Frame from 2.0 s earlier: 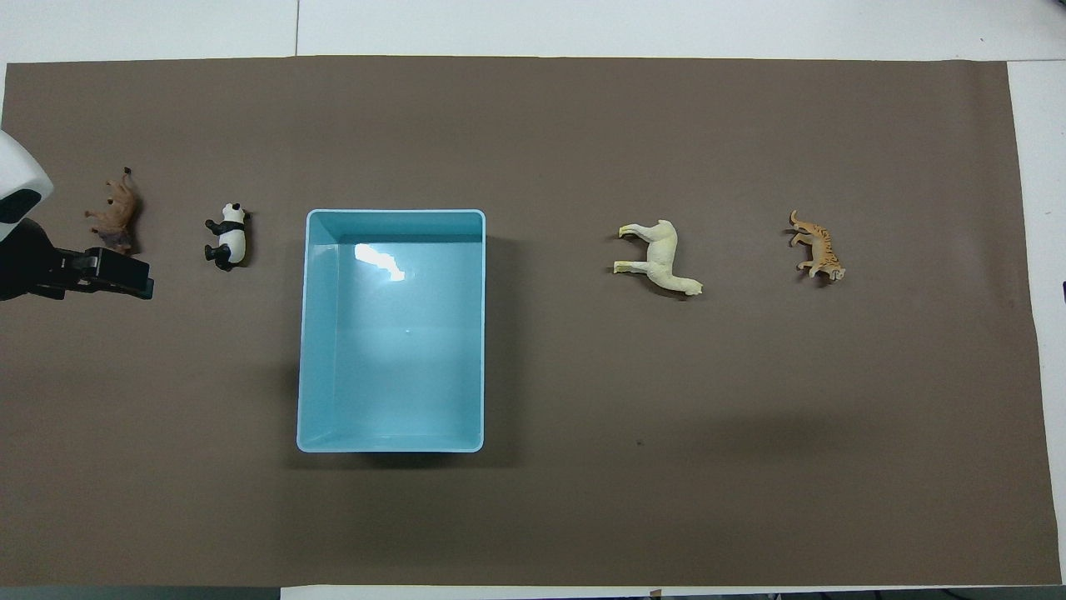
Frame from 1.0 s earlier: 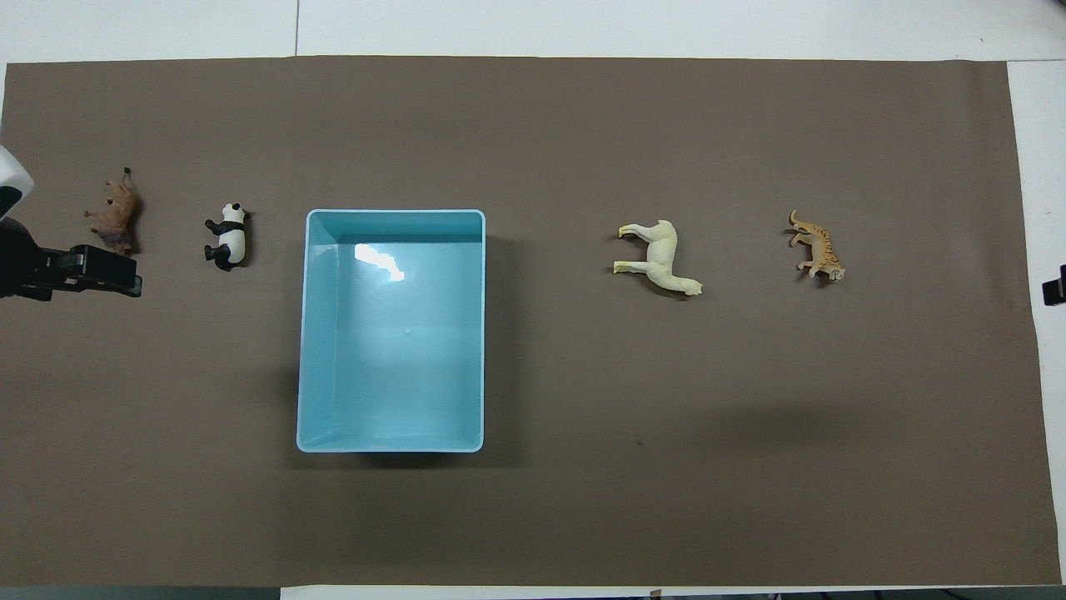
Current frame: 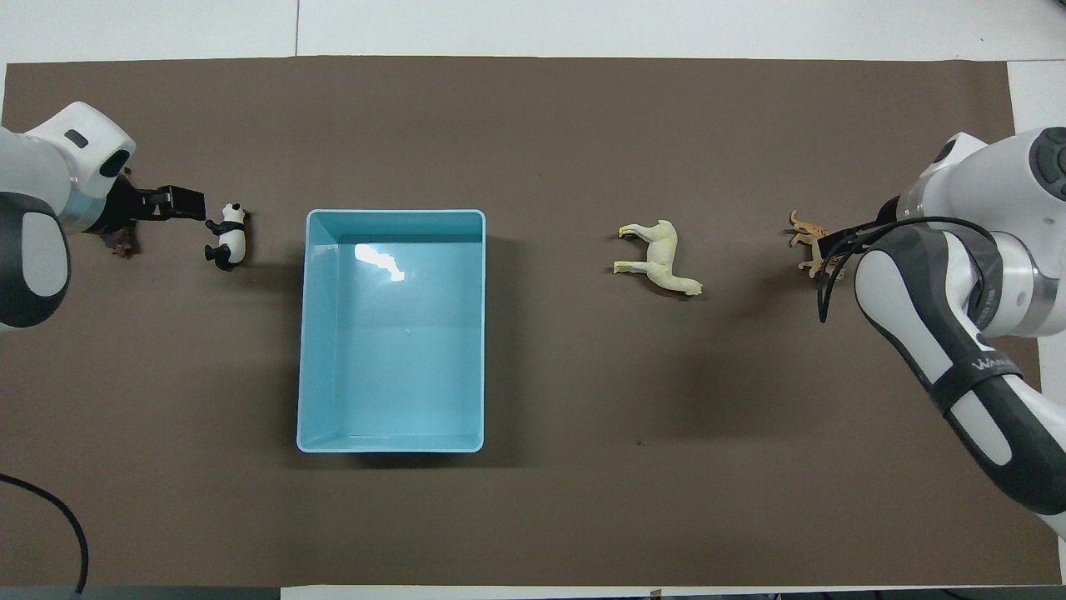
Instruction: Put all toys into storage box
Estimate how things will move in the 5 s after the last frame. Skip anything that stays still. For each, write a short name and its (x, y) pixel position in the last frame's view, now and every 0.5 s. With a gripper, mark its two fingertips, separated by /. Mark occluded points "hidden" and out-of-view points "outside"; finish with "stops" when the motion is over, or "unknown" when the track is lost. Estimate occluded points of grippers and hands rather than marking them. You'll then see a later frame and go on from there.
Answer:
black and white toy panda: (228, 237) (228, 237) (228, 237) (220, 229) (232, 218) (312, 237) (358, 280) (388, 308) (388, 308) (388, 308) hidden
orange striped toy tiger: (816, 248) (816, 248) (816, 248) (817, 248) (820, 243) (829, 223) (840, 190) (782, 177) (563, 211) (425, 230) hidden
robot's left gripper: (196, 210)/(130, 217) (233, 224)/(174, 231) (247, 238)/(190, 244) (241, 245)/(209, 248) (209, 210)/(182, 215) (363, 265)/(352, 268) (393, 293)/(359, 303) (365, 258)/(298, 277) (148, 216)/(74, 219) (101, 202)/(33, 202) (127, 206)/(64, 205)
robot's right gripper: (884, 237)/(824, 250) (851, 232)/(795, 249) (846, 241)/(791, 258) (833, 250)/(797, 263) (832, 251)/(800, 262) (845, 225)/(810, 236) (921, 190)/(876, 201) (796, 197)/(745, 200) (581, 232)/(530, 228) (419, 255)/(376, 252) (416, 283)/(351, 271)

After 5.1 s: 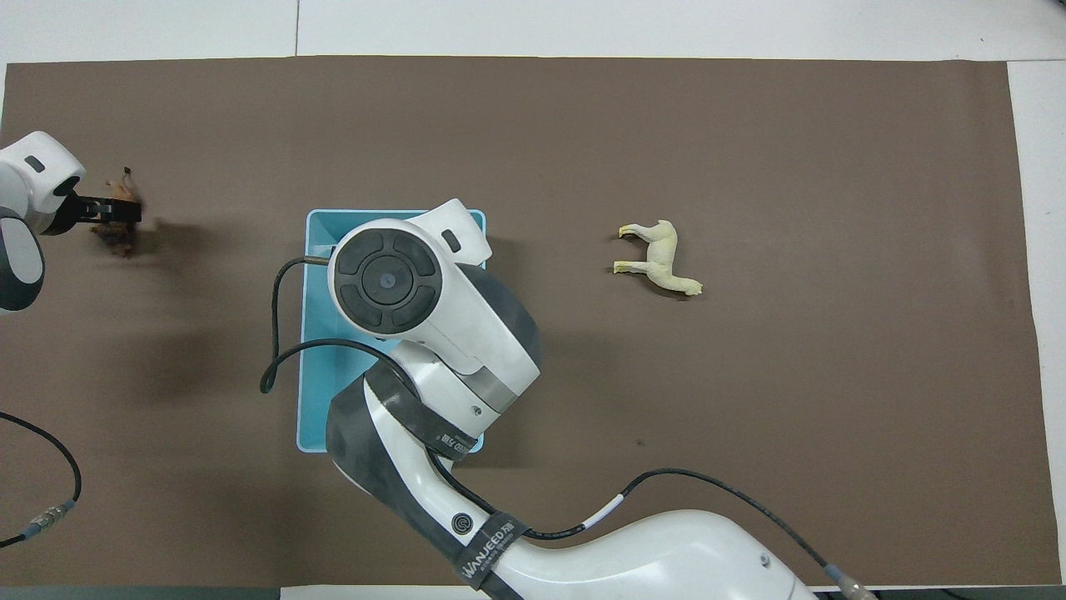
brown toy lion: (117, 215) (123, 215) (122, 209) (199, 195) (332, 239) (401, 270) (419, 266) (420, 265) hidden hidden hidden
cream toy horse: (660, 258) hidden (660, 258) (660, 258) (661, 258) (664, 258) (650, 231) (506, 220) (364, 244) hidden hidden
robot's left gripper: (129, 211)/(67, 210) (134, 230)/(88, 230) (126, 222)/(97, 223) (203, 191)/(172, 201) (364, 254)/(334, 269) (376, 251)/(320, 282) (285, 209)/(222, 244) (124, 226)/(42, 247) (113, 265)/(24, 279) (119, 263)/(31, 274) (107, 260)/(16, 267)
robot's right gripper: (434, 278)/(364, 263) (591, 213)/(521, 192) (687, 243)/(628, 229) (704, 255)/(646, 245) (701, 261)/(644, 258) (684, 262)/(649, 260) (669, 234)/(641, 234) (546, 225)/(509, 218) (396, 244)/(360, 238) (383, 260)/(322, 246) (500, 201)/(422, 176)

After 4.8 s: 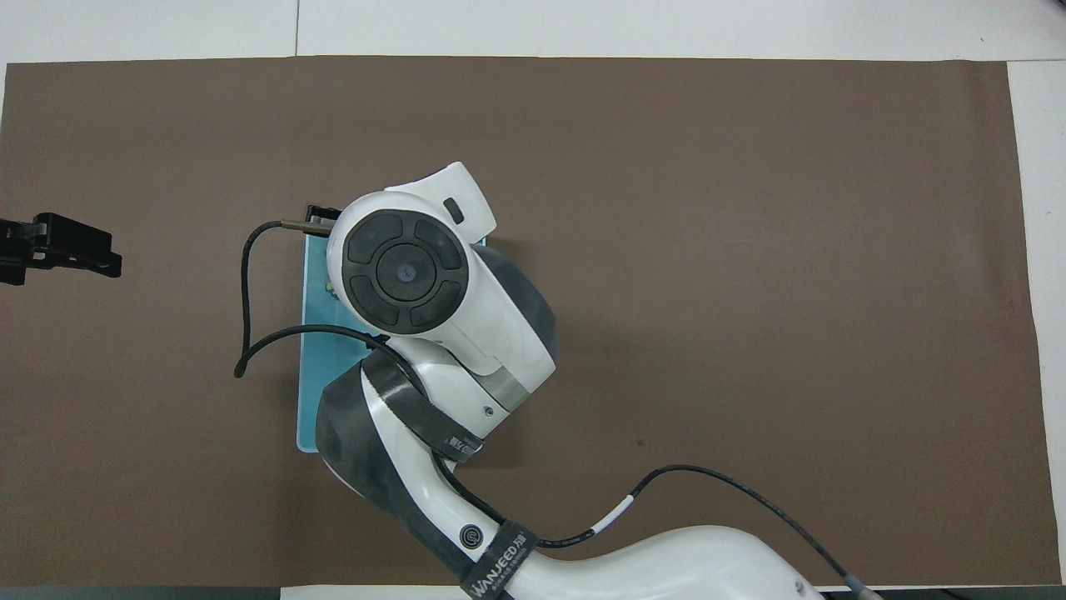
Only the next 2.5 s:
robot's left gripper: (109, 265)/(19, 273) (109, 254)/(18, 261) (137, 262)/(47, 265) (145, 268)/(57, 270) stops
robot's right gripper: (416, 239)/(338, 220) (664, 151)/(586, 138) (946, 143)/(864, 138) outside/(1018, 256) outside/(1019, 281) outside/(1043, 274)

